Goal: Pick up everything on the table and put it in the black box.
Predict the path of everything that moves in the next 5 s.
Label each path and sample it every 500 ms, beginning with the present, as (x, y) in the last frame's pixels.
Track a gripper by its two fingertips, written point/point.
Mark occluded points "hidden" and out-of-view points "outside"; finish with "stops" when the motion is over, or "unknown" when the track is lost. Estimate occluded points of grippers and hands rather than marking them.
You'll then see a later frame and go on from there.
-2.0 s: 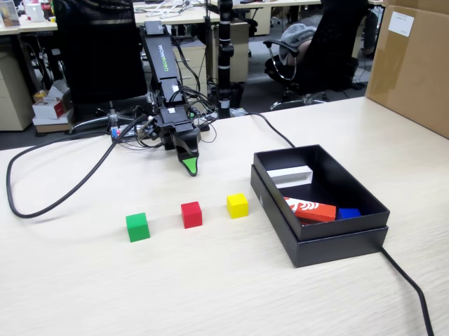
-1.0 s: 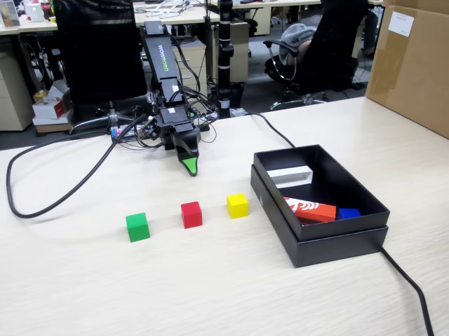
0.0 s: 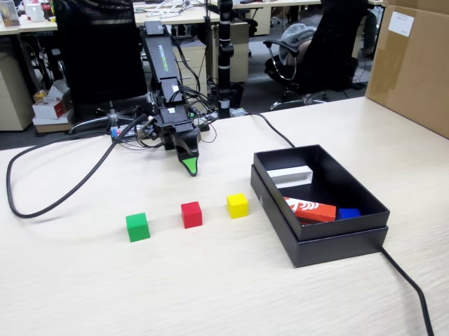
green cube: (138, 228) (138, 228) (138, 228) (138, 228) (138, 228) (138, 228) (138, 228) (138, 228) (138, 227) (140, 218) (165, 182)
black robot gripper: (194, 175)/(194, 156) (194, 175)/(194, 156) (195, 175)/(195, 156) (187, 167)/(186, 157) (171, 170)/(166, 169) (154, 192)/(144, 197) (145, 207)/(135, 217) (142, 214)/(133, 229) (140, 220)/(132, 237) (142, 216)/(137, 230) (165, 183)/(165, 194)

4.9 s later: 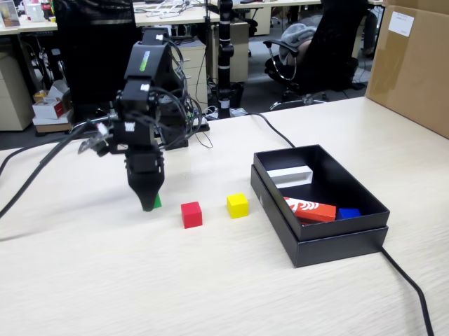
green cube: (149, 197) (227, 120) (292, 147) (293, 176) (309, 189) (319, 197) stops
black robot gripper: (151, 197)/(148, 211) (222, 127)/(234, 129) (285, 152)/(303, 154) (285, 178)/(302, 186) (280, 148)/(302, 143) (249, 140)/(270, 132) (205, 162)/(218, 162) (198, 181)/(209, 184) (191, 199)/(201, 207) (188, 208)/(196, 217) (188, 209)/(195, 220)

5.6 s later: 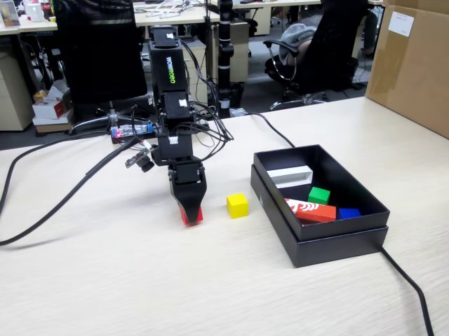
red cube: (191, 212) (222, 161) (274, 123) (288, 176) (300, 196) stops
black robot gripper: (188, 211)/(193, 224) (216, 165)/(227, 170) (267, 134)/(283, 129) (281, 179)/(297, 184) (279, 181)/(300, 184) (254, 179)/(276, 183) (229, 177)/(252, 182) (222, 182)/(245, 189) (227, 194)/(249, 201) (229, 202)/(251, 210) (228, 203)/(246, 213)

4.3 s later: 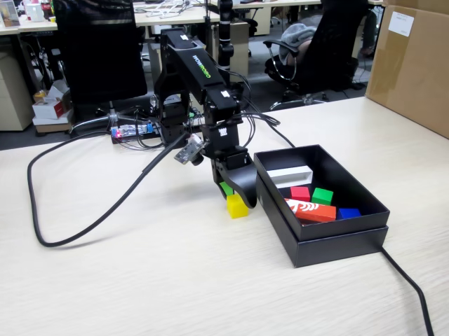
yellow cube: (237, 206) (237, 206) (235, 202) (249, 148) (275, 125) (293, 142) (300, 165) (309, 183) (315, 186) (320, 186) (320, 186)
black robot gripper: (229, 200)/(252, 208) (229, 204)/(250, 213) (228, 203)/(240, 212) (242, 153)/(257, 157) (268, 133)/(286, 133) (284, 146)/(303, 150) (286, 162)/(307, 168) (287, 173)/(309, 177) (262, 163)/(282, 157) (230, 154)/(248, 139) (205, 170)/(215, 158)

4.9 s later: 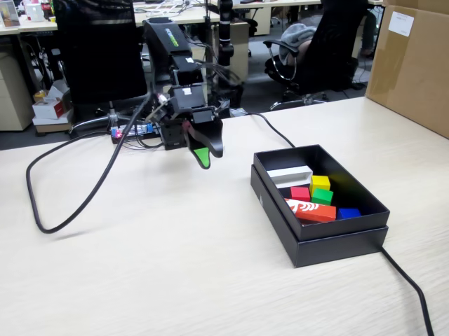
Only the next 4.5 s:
black robot gripper: (207, 169)/(219, 157) (196, 175)/(202, 161) (189, 178)/(192, 161) stops

